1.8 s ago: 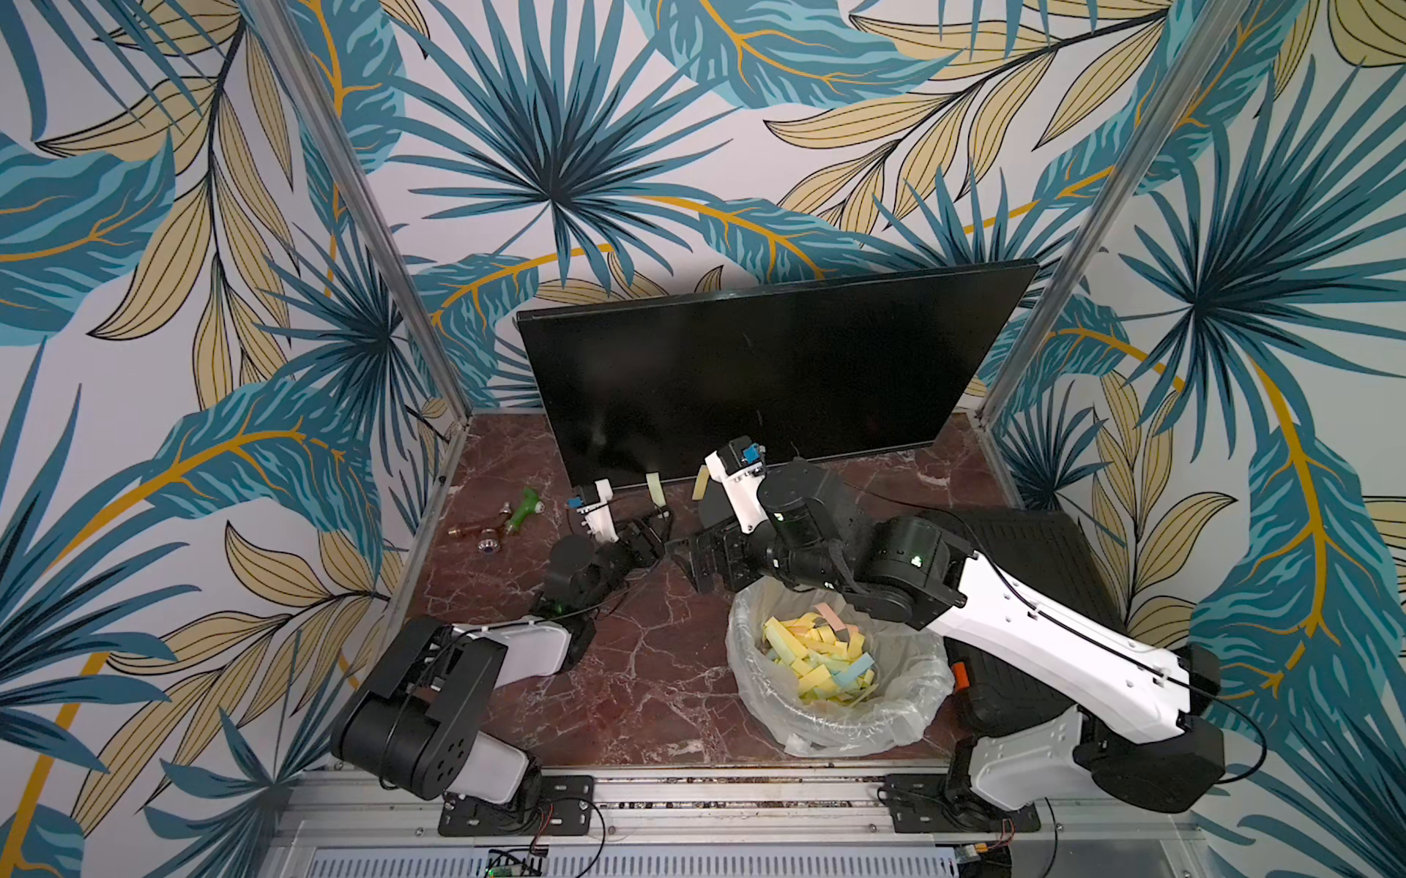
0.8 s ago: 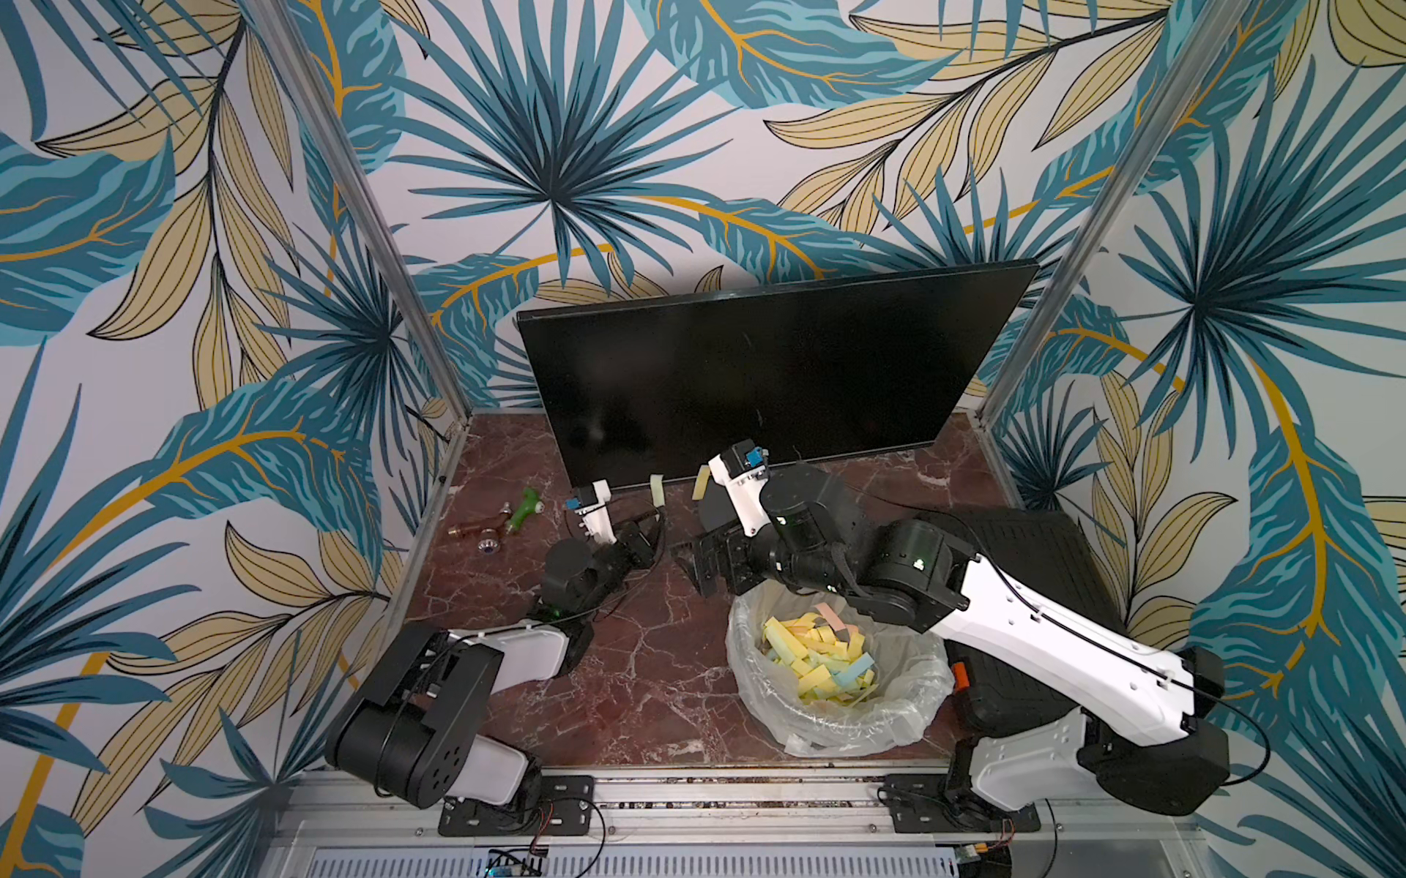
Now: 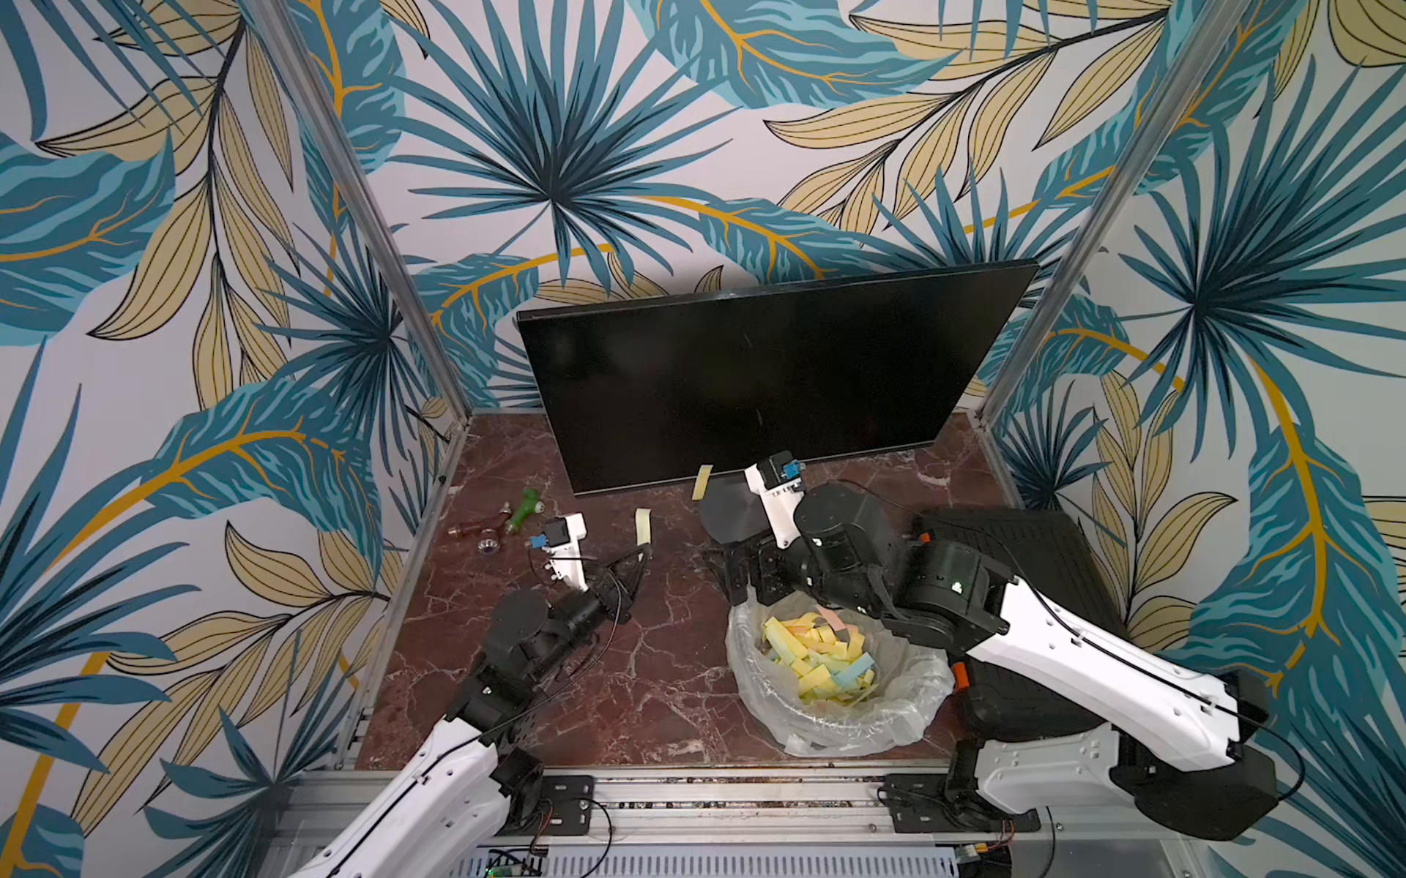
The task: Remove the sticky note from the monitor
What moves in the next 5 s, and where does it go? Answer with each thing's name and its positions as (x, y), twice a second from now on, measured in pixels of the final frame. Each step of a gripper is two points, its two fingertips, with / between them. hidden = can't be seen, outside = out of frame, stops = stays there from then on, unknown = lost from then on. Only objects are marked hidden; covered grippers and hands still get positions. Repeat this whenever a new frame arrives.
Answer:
pale green sticky note: (644, 527) (737, 541) (826, 564) hidden hidden (804, 628) stops
robot's left gripper: (648, 548)/(650, 548) (717, 560)/(719, 561) (816, 584)/(818, 585) (832, 599)/(847, 614) (795, 555)/(851, 605) (694, 516)/(757, 549) (640, 533)/(693, 540) (649, 545)/(695, 549) (672, 546)/(711, 553) (690, 513)/(729, 525) (689, 499)/(723, 509)
robot's right gripper: (703, 555)/(761, 529) (756, 554)/(816, 532) (856, 565)/(917, 557) (876, 563)/(939, 558) (864, 561)/(929, 556) (816, 542)/(880, 529) (740, 537)/(802, 518) (705, 545)/(764, 524) stops

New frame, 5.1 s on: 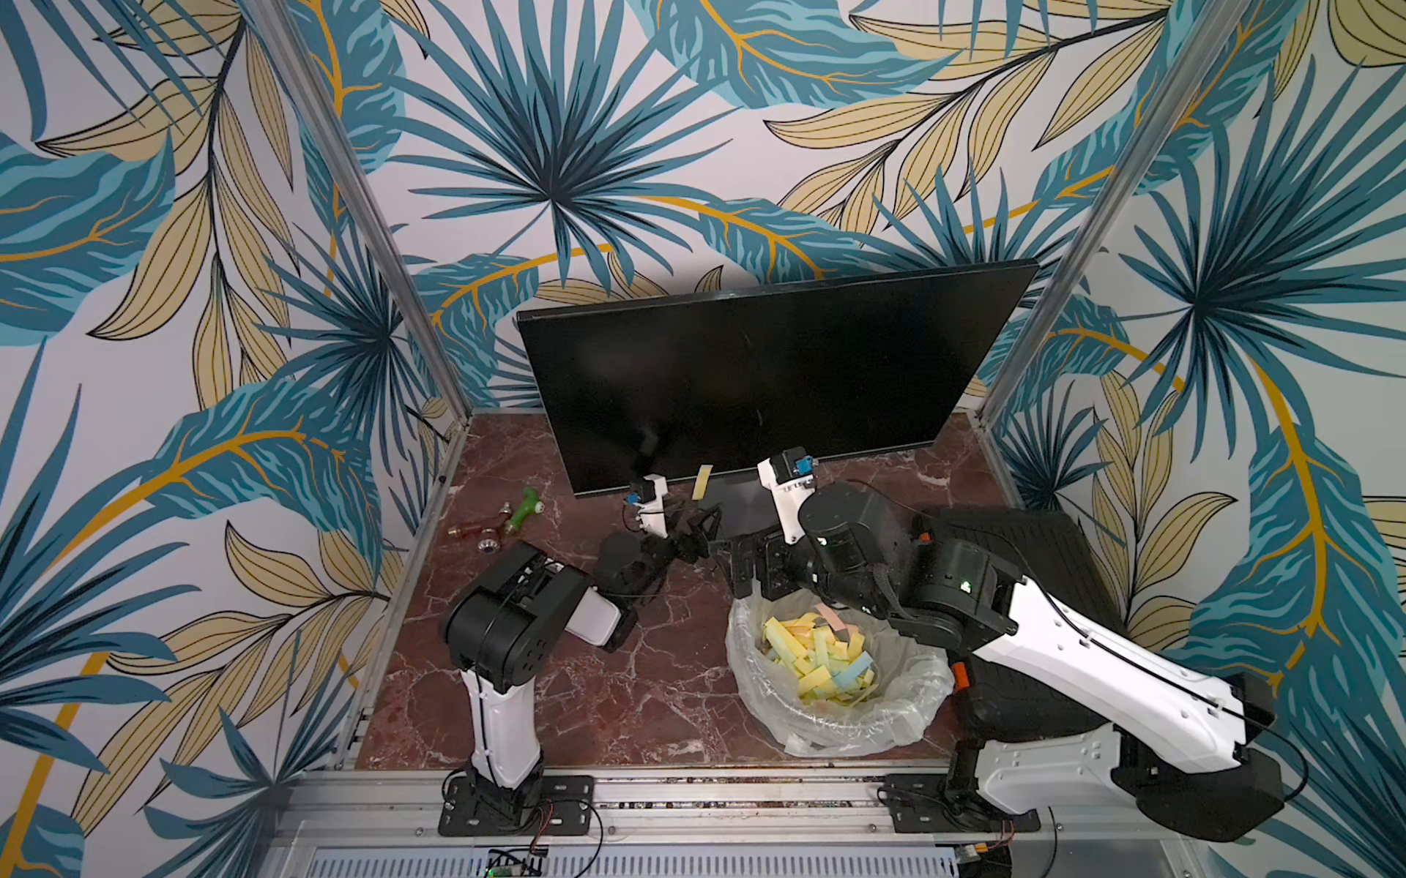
yellow sticky note: (701, 481) (701, 481) (705, 481) (709, 479) (740, 492) (817, 547) (841, 599) (815, 624) stops
robot's left gripper: (689, 496)/(722, 506) (700, 491)/(720, 497) (713, 495)/(714, 496) (714, 500)/(715, 500) (741, 517)/(743, 518) (806, 569)/(808, 572) (817, 614)/(820, 617) (789, 554)/(836, 618) (691, 442)/(760, 486) (543, 464)/(621, 480) (508, 530)/(577, 530)
robot's right gripper: (711, 548)/(771, 527) (713, 550)/(774, 530) (715, 549)/(776, 529) (729, 544)/(791, 526) (789, 534)/(853, 522) (866, 532)/(934, 533) (878, 536)/(946, 539) (870, 534)/(937, 538) (898, 483)/(971, 493) (960, 459)/(1032, 487) (952, 513)/(1018, 540)

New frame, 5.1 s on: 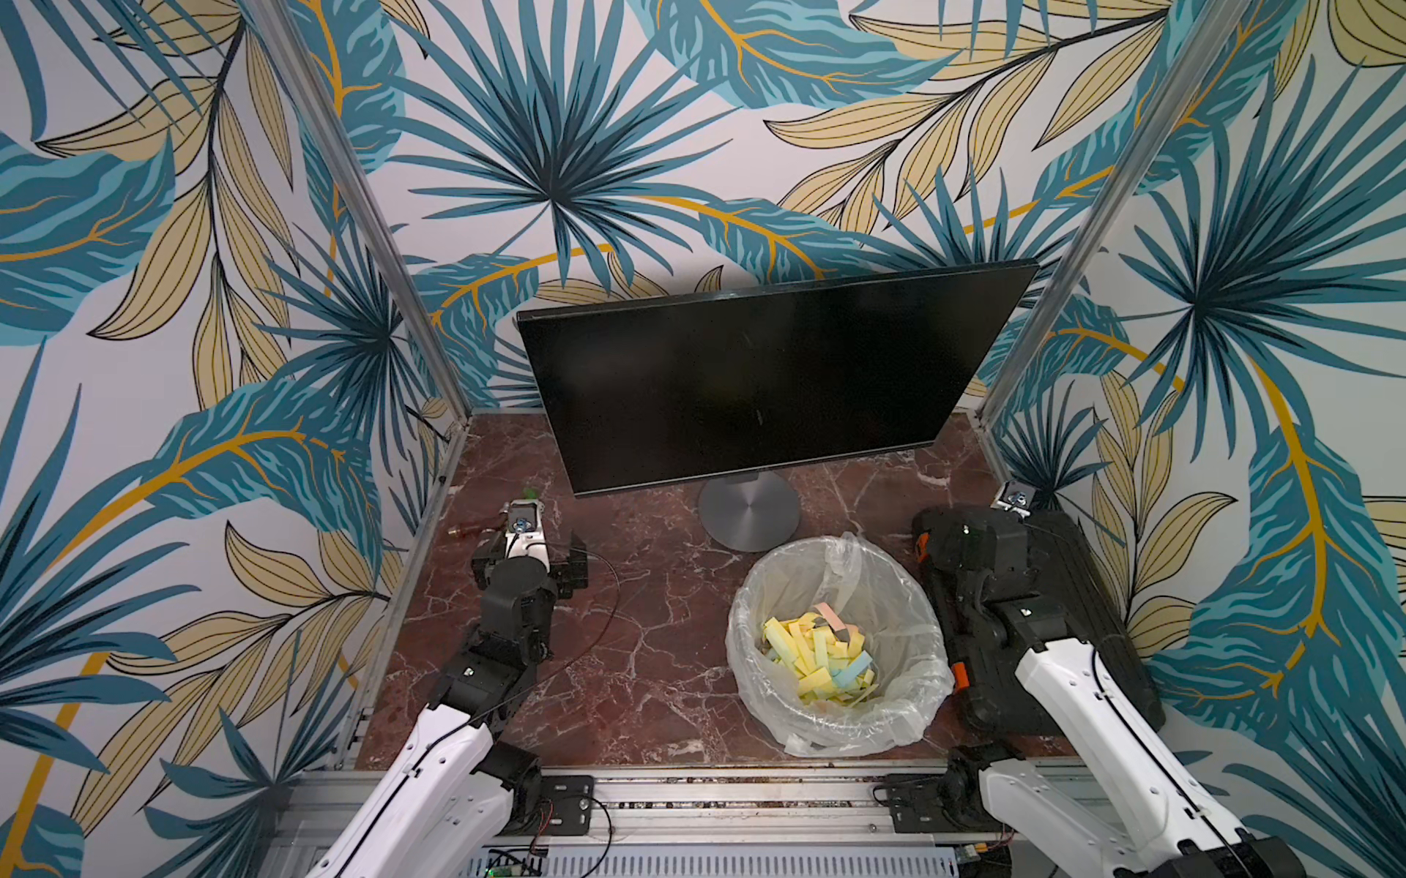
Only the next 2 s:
robot's left gripper: (501, 536)/(569, 532) (507, 545)/(569, 539) (516, 539)/(574, 536) (531, 516)/(587, 519) (533, 517)/(588, 520)
robot's right gripper: (951, 520)/(1016, 546) (920, 538)/(981, 554) (894, 529)/(951, 538) (886, 520)/(942, 524) (884, 524)/(939, 527)

